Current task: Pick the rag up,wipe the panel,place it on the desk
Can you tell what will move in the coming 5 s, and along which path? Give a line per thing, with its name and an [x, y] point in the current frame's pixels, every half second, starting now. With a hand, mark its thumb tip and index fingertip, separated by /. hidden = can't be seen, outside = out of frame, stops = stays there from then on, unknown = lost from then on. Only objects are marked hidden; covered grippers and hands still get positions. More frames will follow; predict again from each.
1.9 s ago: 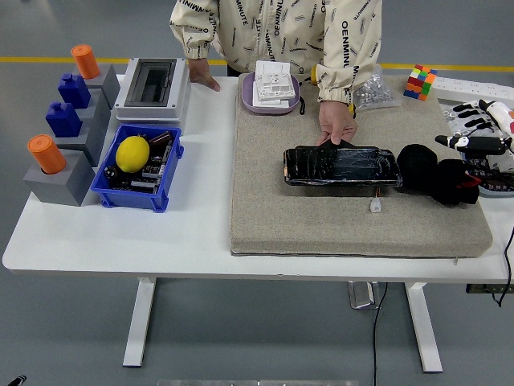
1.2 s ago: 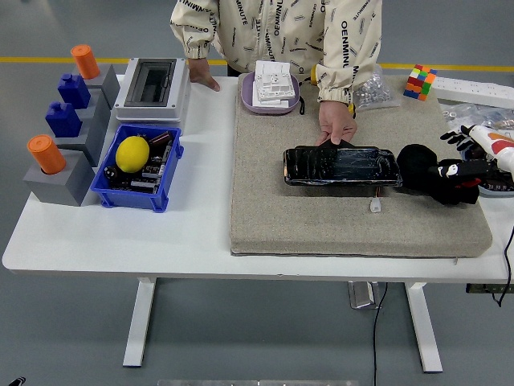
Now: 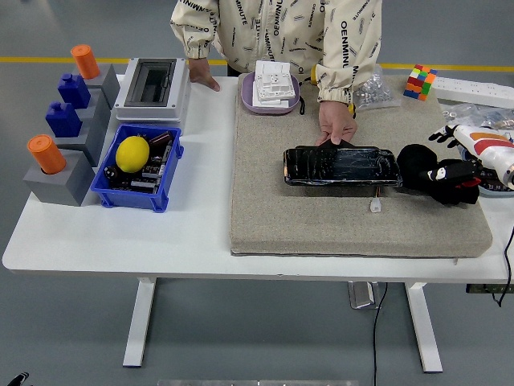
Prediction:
right robot hand: [419, 175]/[429, 138] [410, 176]/[419, 139] [411, 174]/[420, 138] [420, 180]/[431, 145] [425, 186]/[437, 152] [419, 188]/[432, 155] [419, 184]/[430, 150] [420, 182]/[431, 146] [426, 170]/[438, 136] [424, 179]/[437, 147] [423, 187]/[436, 156]
left robot hand: [32, 384]/[27, 374] [36, 384]/[31, 373] [36, 384]/[31, 373] [36, 384]/[32, 374] [36, 384]/[33, 375] [39, 384]/[34, 373] [39, 384]/[35, 372] [42, 384]/[36, 371] stops

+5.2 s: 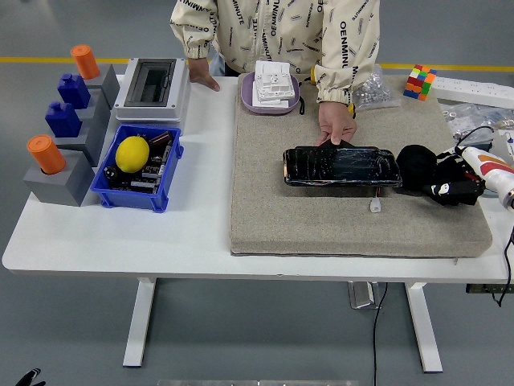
black rag: [437, 175] [437, 175] [437, 175] [437, 176] [438, 177] [440, 180] [442, 180] [439, 176] [447, 181] [455, 182] [456, 184]
right robot hand: [423, 189]/[435, 158] [427, 187]/[441, 154] [429, 188]/[443, 158] [431, 190]/[445, 162] [436, 191]/[447, 164] [440, 193]/[451, 166] [437, 197]/[451, 173] [437, 192]/[450, 165] [437, 190]/[451, 158] [438, 187]/[452, 154] [437, 188]/[452, 153]
left hand of person in printed jacket: [218, 89]/[193, 84] [218, 89]/[193, 84] [218, 89]/[193, 84] [218, 89]/[193, 84] [218, 89]/[193, 83] [201, 73]/[195, 75] [196, 76]/[190, 74] [194, 82]/[186, 78] stops
left hand of person in T-shirt: outside outside [381, 6]/[380, 23] [377, 53]/[371, 58] [394, 46]/[386, 51] [422, 159]/[394, 158] [422, 158]/[394, 156] [420, 152]/[391, 152] [429, 154]/[400, 161] [442, 152]/[407, 164] [431, 126]/[414, 140]
right hand of person in T-shirt: outside outside [496, 30]/[488, 37] [430, 51]/[422, 61] [451, 71]/[444, 74] [444, 89]/[439, 96] [441, 90]/[437, 97] [439, 89]/[436, 97] [437, 89]/[436, 97] stops

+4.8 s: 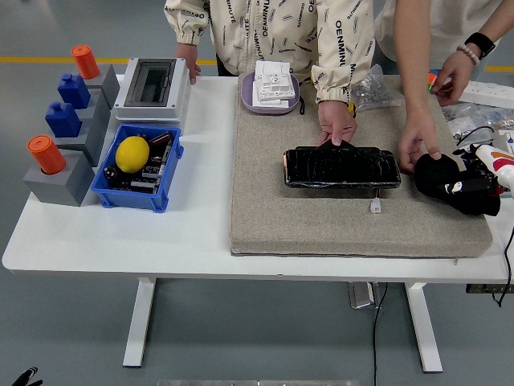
right robot hand: [438, 187]/[452, 153] [437, 188]/[452, 154] [430, 186]/[446, 152] [429, 187]/[445, 153] [426, 187]/[442, 156] [425, 188]/[444, 161] [427, 190]/[446, 162] [432, 190]/[451, 164] [434, 190]/[454, 164] [438, 188]/[457, 162] [440, 184]/[459, 158]
left hand of person in printed jacket: [194, 83]/[186, 79] [194, 83]/[186, 79] [194, 83]/[186, 79] [215, 72]/[212, 80] [231, 67]/[231, 87] [232, 67]/[234, 87] [221, 72]/[223, 85] [230, 66]/[230, 84] [226, 68]/[228, 84] [209, 74]/[210, 80] [198, 77]/[192, 77]
left hand of person in T-shirt: [437, 158]/[407, 168] [422, 79]/[423, 98] [382, 23]/[377, 27] [390, 11]/[385, 16] outside outside outside outside outside outside outside
right hand of person in T-shirt: [434, 89]/[438, 99] [434, 90]/[438, 98] [457, 76]/[459, 80] outside outside outside outside outside outside outside outside

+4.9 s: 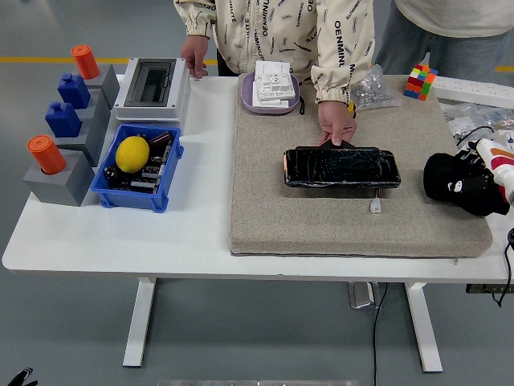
black rag: [466, 184] [467, 176] [454, 167] [441, 159] [437, 155] [444, 152] [449, 157] [444, 157] [431, 156] [417, 158] [402, 158]
right robot hand: [440, 186]/[459, 159] [442, 179]/[459, 153] [428, 172]/[442, 144] [417, 165]/[428, 137] [414, 161]/[422, 133] [420, 158]/[428, 130] [426, 164]/[435, 135] [421, 164]/[430, 134] [408, 163]/[416, 133] [393, 165]/[400, 135] [377, 165]/[384, 136]
left robot hand: [37, 382]/[31, 369] [35, 384]/[29, 372] [32, 384]/[27, 372] [30, 384]/[26, 373] [29, 384]/[24, 374] [25, 384]/[20, 377] [20, 384]/[16, 381] [16, 384]/[11, 383] stops
left hand of person in printed jacket: [199, 76]/[194, 76] [192, 81]/[185, 77] [201, 84]/[191, 80] [209, 86]/[196, 82] stops

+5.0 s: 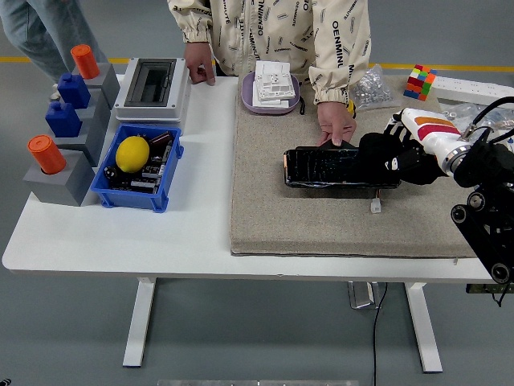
black rag: [402, 158] [371, 162] [340, 164] [309, 165] [302, 165] [330, 162] [372, 158] [413, 158] [429, 160] [409, 158] [364, 159]
right robot hand: [377, 165]/[384, 136] [349, 170]/[354, 140] [319, 174]/[321, 142] [289, 175]/[288, 144] [282, 176]/[282, 145] [310, 172]/[311, 141] [350, 165]/[354, 135] [390, 165]/[397, 135] [405, 167]/[413, 137] [385, 165]/[391, 136] [342, 168]/[346, 138]
left hand of person in printed jacket: [212, 84]/[197, 82] [212, 84]/[197, 82] [212, 84]/[197, 82] [212, 84]/[197, 82] [212, 84]/[197, 82] [212, 84]/[197, 82] [211, 83]/[197, 81] [211, 78]/[202, 77] [222, 80]/[212, 82] stops

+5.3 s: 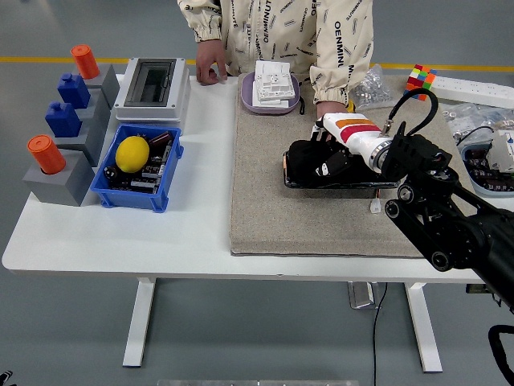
black rag: [330, 162] [300, 162] [293, 163] [316, 166] [359, 163] [395, 161] [422, 159] [414, 158] [385, 158] [349, 165] [323, 170]
right robot hand: [309, 172]/[312, 142] [280, 172]/[280, 141] [275, 174]/[273, 142] [296, 177]/[296, 146] [336, 173]/[341, 142] [371, 170]/[379, 139] [399, 167]/[406, 137] [391, 166]/[399, 136] [361, 168]/[368, 138] [324, 178]/[330, 146] [301, 183]/[304, 151]

